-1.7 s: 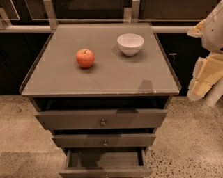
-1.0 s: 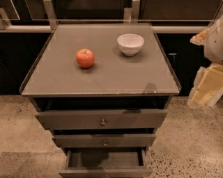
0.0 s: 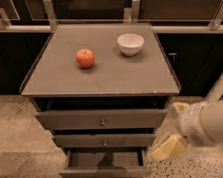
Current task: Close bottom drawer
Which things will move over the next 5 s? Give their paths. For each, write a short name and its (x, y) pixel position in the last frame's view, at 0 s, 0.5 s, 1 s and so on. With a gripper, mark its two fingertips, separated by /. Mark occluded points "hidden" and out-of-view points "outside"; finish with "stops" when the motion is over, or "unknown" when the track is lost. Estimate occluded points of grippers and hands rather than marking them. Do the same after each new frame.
robot gripper with yellow fingers: (173, 104)/(151, 157) (164, 134)/(143, 173) (152, 151)/(142, 171) (152, 159)/(147, 171) (152, 168)/(151, 171) (153, 177)/(152, 177) outside outside outside (145, 171)/(143, 174) (145, 170)/(143, 173)

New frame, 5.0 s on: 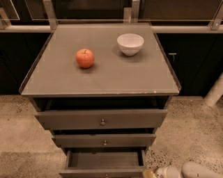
robot gripper with yellow fingers: (145, 170)/(143, 173) (144, 170)/(142, 173) (144, 170)/(142, 173) (145, 170)/(143, 173) (146, 171)/(145, 174) (145, 170)/(143, 173) (144, 169)/(142, 172) (142, 169)/(140, 172) (135, 167)/(134, 170) (129, 165)/(128, 168) (131, 167)/(130, 170)

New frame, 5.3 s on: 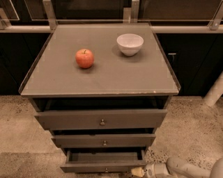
gray wooden drawer with knob: (106, 159) (106, 158) (106, 158) (106, 157) (106, 156) (106, 155) (106, 154) (106, 153) stops
robot gripper with yellow fingers: (132, 169)/(132, 172) (134, 168)/(133, 170) (135, 167)/(134, 169) (135, 165)/(134, 168) (133, 163)/(132, 165) (131, 161)/(130, 164) (130, 160)/(129, 162) (129, 159)/(128, 161) (127, 157)/(126, 159) (127, 156)/(126, 159) (131, 157)/(130, 160)

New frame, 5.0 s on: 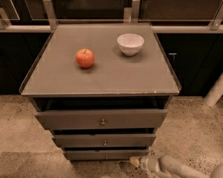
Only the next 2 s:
robot gripper with yellow fingers: (131, 157)/(130, 160) (138, 161)/(136, 163) (139, 161)/(137, 164) (138, 161)/(136, 165) (137, 163)/(130, 167)

